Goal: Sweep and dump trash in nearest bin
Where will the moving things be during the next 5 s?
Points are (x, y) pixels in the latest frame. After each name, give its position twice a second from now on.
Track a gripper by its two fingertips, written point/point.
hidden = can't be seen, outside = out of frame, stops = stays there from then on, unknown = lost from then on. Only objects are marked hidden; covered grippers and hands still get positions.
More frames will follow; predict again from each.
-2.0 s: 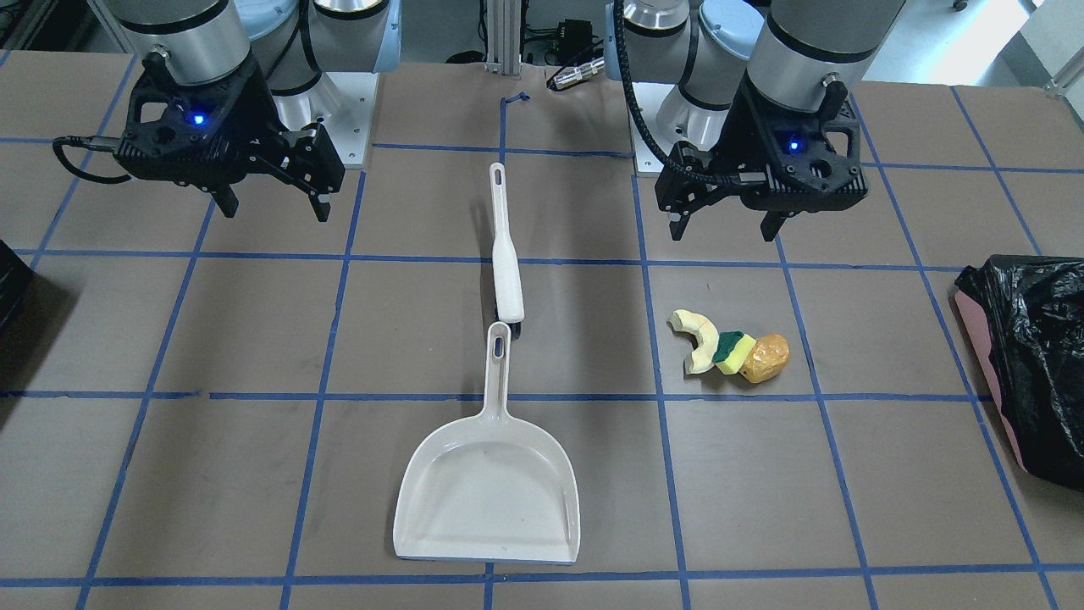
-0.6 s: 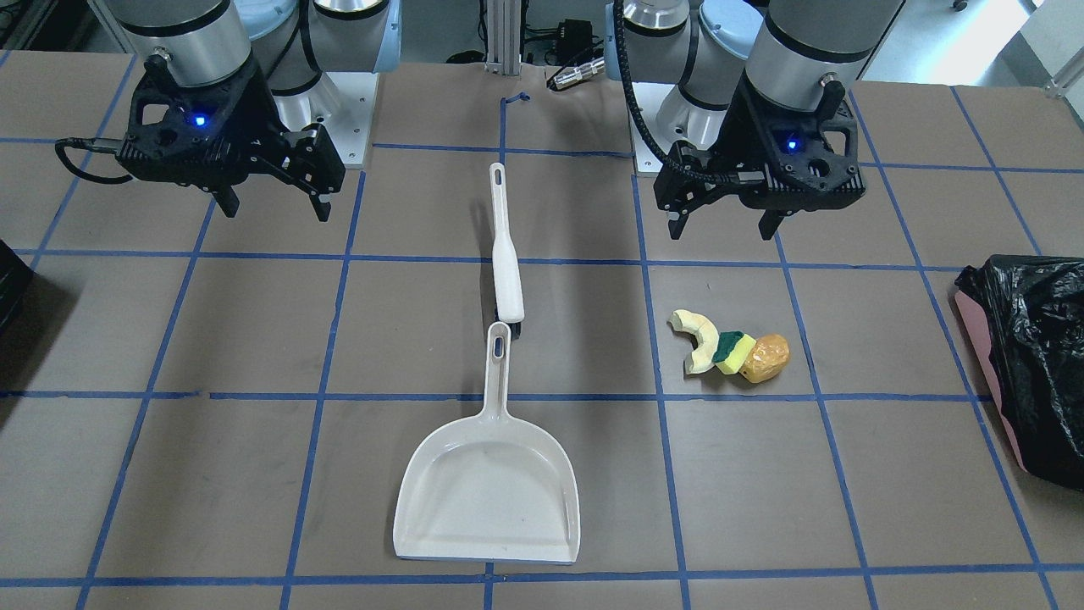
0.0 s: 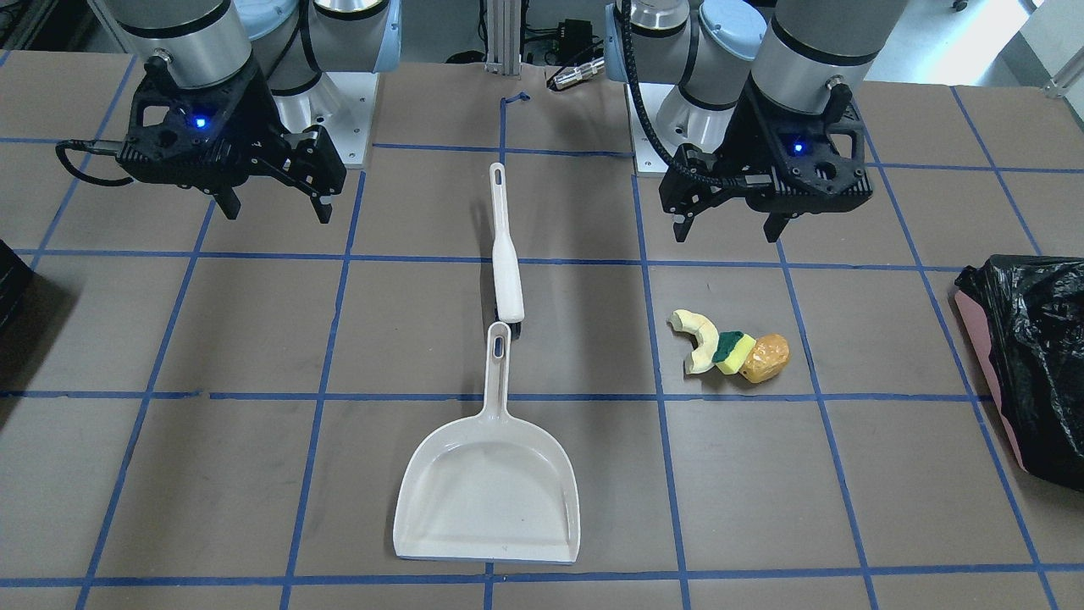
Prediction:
robot's left gripper: (762, 237)/(681, 237) (765, 268)/(683, 269) (713, 343)/(633, 342) (644, 381)/(565, 380) (593, 398)/(518, 396) (547, 398)/(477, 392) (523, 389)/(459, 380) (520, 364)/(457, 354) (518, 354)/(460, 344) (505, 352)/(473, 346) (500, 353)/(477, 348)
robot's right gripper: (325, 218)/(240, 214) (327, 221)/(243, 217) (338, 235)/(257, 229) (417, 267)/(339, 268) (488, 231)/(420, 229) (511, 214)/(451, 214) (522, 211)/(467, 213) (525, 204)/(475, 204) (522, 201)/(484, 201) (509, 205)/(494, 205) (509, 207)/(494, 207)

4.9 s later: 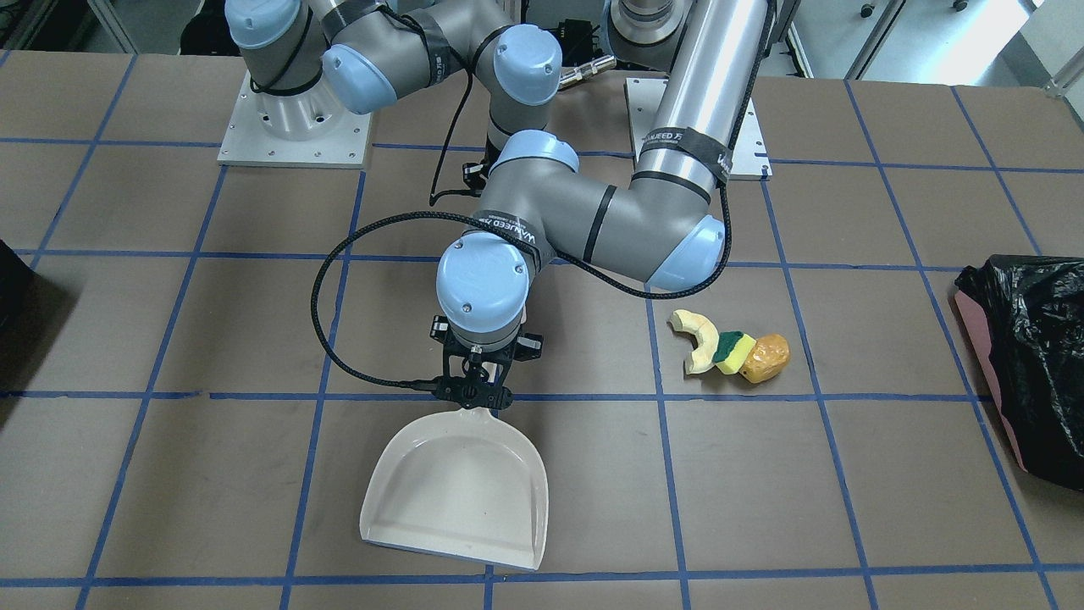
white hand brush: hidden hidden (512, 256) (513, 259) (520, 264) (539, 272) (576, 274) (622, 273) (662, 274) (669, 285) (679, 295)
white dustpan: (459, 473) (521, 507) (587, 539) (737, 494) (848, 448) (891, 402) (896, 383) (883, 377) (872, 373) stops
robot's left gripper: (500, 352)/(477, 347) (540, 382)/(515, 376) (644, 406)/(617, 396) (845, 391)/(819, 375) (969, 353)/(948, 332) (1036, 351)/(1021, 328) (1027, 363)/(1018, 340) (1009, 372)/(1002, 350) (991, 372)/(985, 351) stops
robot's right gripper: (510, 207)/(495, 206) (506, 204)/(491, 203) (513, 192)/(497, 191) (517, 191)/(500, 190) (516, 196)/(499, 195) (538, 195)/(521, 195) (578, 207)/(560, 206) (643, 207)/(627, 205) (675, 204)/(659, 202) (699, 219)/(683, 216) (695, 233)/(680, 229)

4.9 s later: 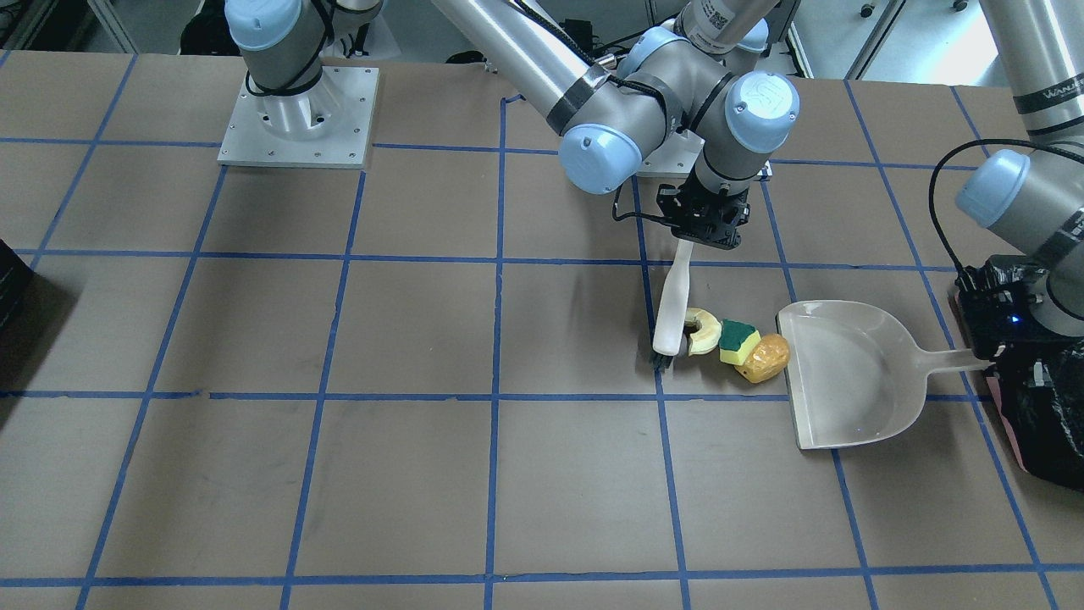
white hand brush: (676, 293) (692, 302) (721, 312) (750, 323) (775, 337) (815, 332) (855, 326) (812, 348) (751, 374) (765, 380) (789, 383)
pale curved fruit slice: (701, 330) (703, 343) (725, 354) (749, 365) (768, 375) (781, 381) (794, 387) (797, 389) (798, 391) (807, 392) (818, 393)
yellow-green sponge: (739, 342) (737, 348) (754, 359) (776, 369) (804, 379) (819, 388) (834, 397) (838, 400) (840, 401) (849, 400) (859, 398)
orange-brown potato: (764, 358) (764, 358) (778, 363) (795, 367) (815, 362) (821, 360) (827, 358) (830, 360) (831, 362) (839, 361) (847, 359)
robot's right gripper: (694, 232)/(680, 228) (709, 238)/(694, 234) (740, 253)/(725, 250) (768, 254)/(752, 250) (793, 270)/(776, 267) (837, 259)/(819, 258) (876, 246)/(856, 246) (811, 258)/(793, 255) (762, 301)/(745, 297) (772, 313)/(755, 309) (794, 316)/(777, 314)

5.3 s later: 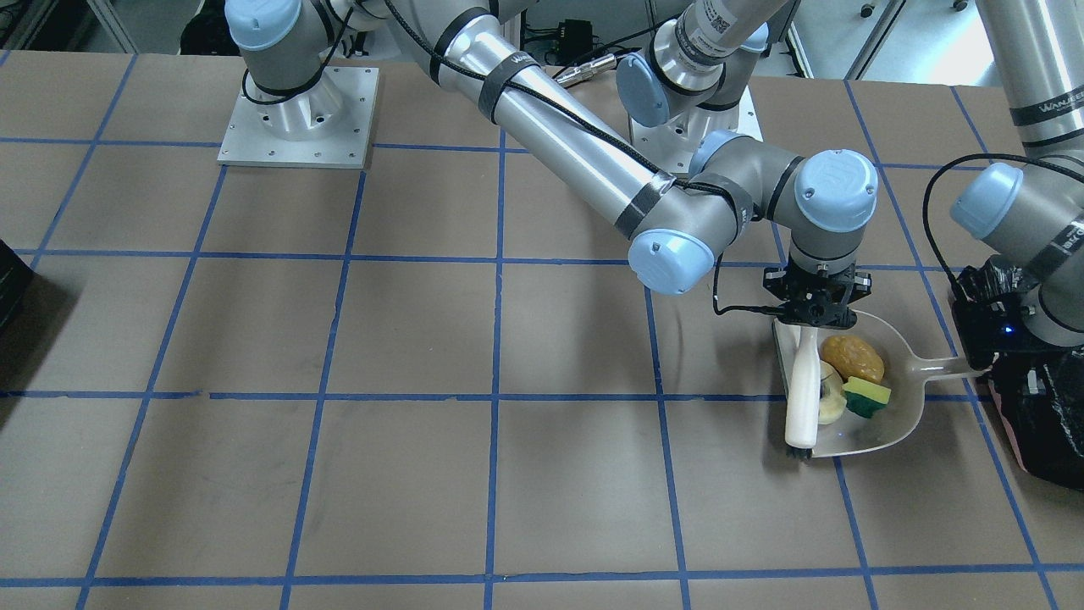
white hand brush: (805, 385) (845, 369) (860, 350) (823, 326) (707, 317) (544, 318) (513, 307) (487, 295) (467, 284) (477, 278) (487, 273)
white dustpan: (865, 378) (865, 378) (863, 379) (855, 383) (893, 388) (957, 393) hidden hidden hidden hidden hidden
pale curved fruit slice: (825, 393) (826, 393) (826, 396) (823, 404) (863, 409) (929, 412) hidden hidden hidden hidden hidden
yellow-green sponge: (865, 396) (865, 389) (862, 385) (857, 387) (900, 387) (969, 386) hidden hidden hidden hidden hidden
orange-brown potato: (852, 358) (855, 352) (856, 350) (852, 353) (886, 353) (943, 351) hidden hidden hidden hidden hidden
robot's left gripper: (978, 379)/(971, 358) (978, 379)/(971, 359) (976, 380)/(969, 359) (964, 380)/(956, 359) (987, 373)/(977, 352) (1077, 359)/(1060, 338) outside outside outside outside outside
robot's right gripper: (816, 309)/(799, 308) (866, 286)/(847, 286) (881, 269)/(861, 270) (856, 232)/(833, 233) (755, 238)/(732, 236) (576, 228)/(554, 225) (462, 204)/(443, 201) (458, 209)/(440, 206) (475, 216)/(459, 215) (499, 213)/(484, 213) (496, 212)/(481, 212)

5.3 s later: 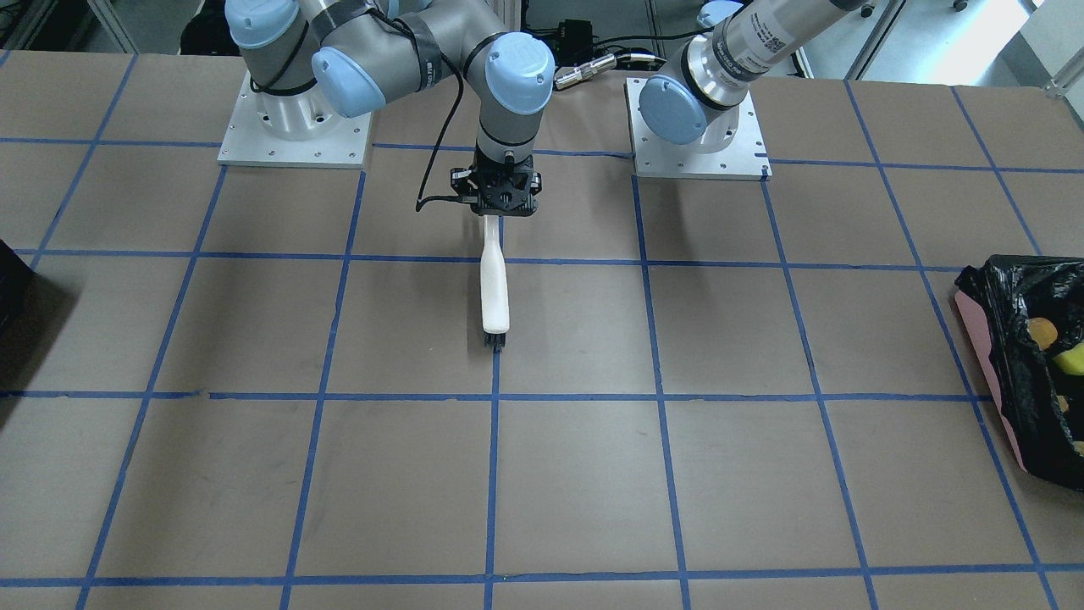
white dustpan: hidden hidden hidden hidden (986, 454) (870, 490) (693, 486) (575, 486) (505, 488) (487, 485) (476, 481)
robot's left gripper: outside outside outside outside outside/(1070, 319) (924, 347)/(891, 334) (717, 341)/(690, 332) (611, 347)/(585, 340) (542, 359)/(518, 353) (515, 359)/(492, 356) (508, 357)/(485, 353)
robot's right gripper: (497, 213)/(482, 212) (500, 213)/(484, 212) (519, 213)/(472, 210) (537, 213)/(480, 210) (523, 216)/(456, 216) (426, 209)/(345, 210) (312, 208)/(218, 211) (276, 215)/(185, 218) (288, 203)/(198, 203) (327, 201)/(238, 206) (328, 200)/(238, 205)

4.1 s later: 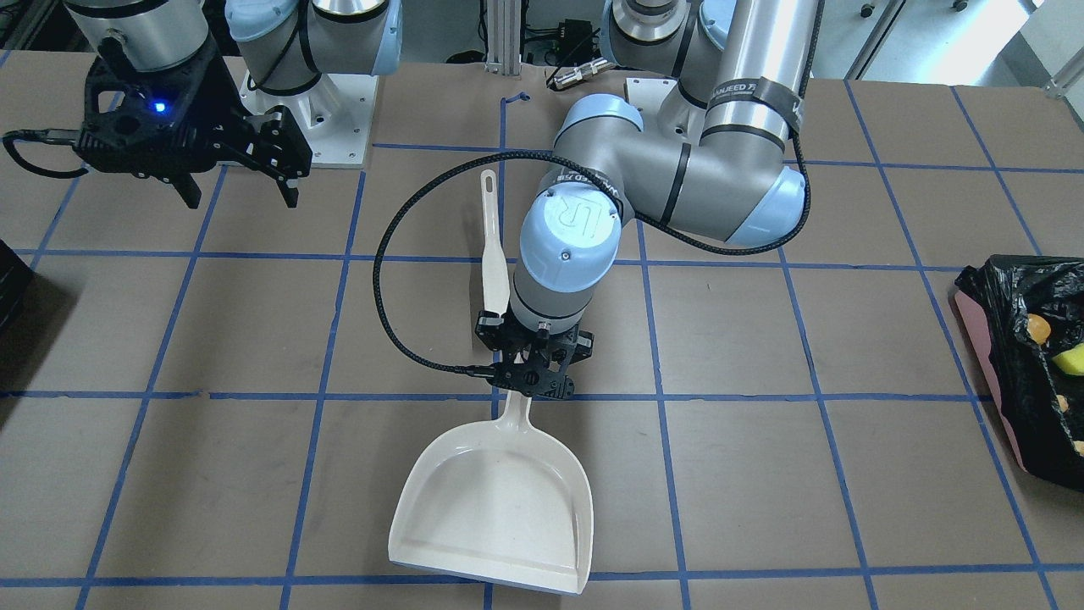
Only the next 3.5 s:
white dustpan: (496, 488) (486, 484) (475, 480) stops
robot's left gripper: (537, 360)/(514, 355) (512, 358)/(489, 355) (507, 357)/(485, 353) (506, 357)/(483, 354) (521, 352)/(464, 344) (571, 362)/(504, 354) (698, 347)/(623, 339) (809, 270)/(726, 267)
robot's right gripper: (292, 203)/(202, 203) (328, 201)/(239, 206) (327, 200)/(238, 204) (328, 187)/(238, 199) stops

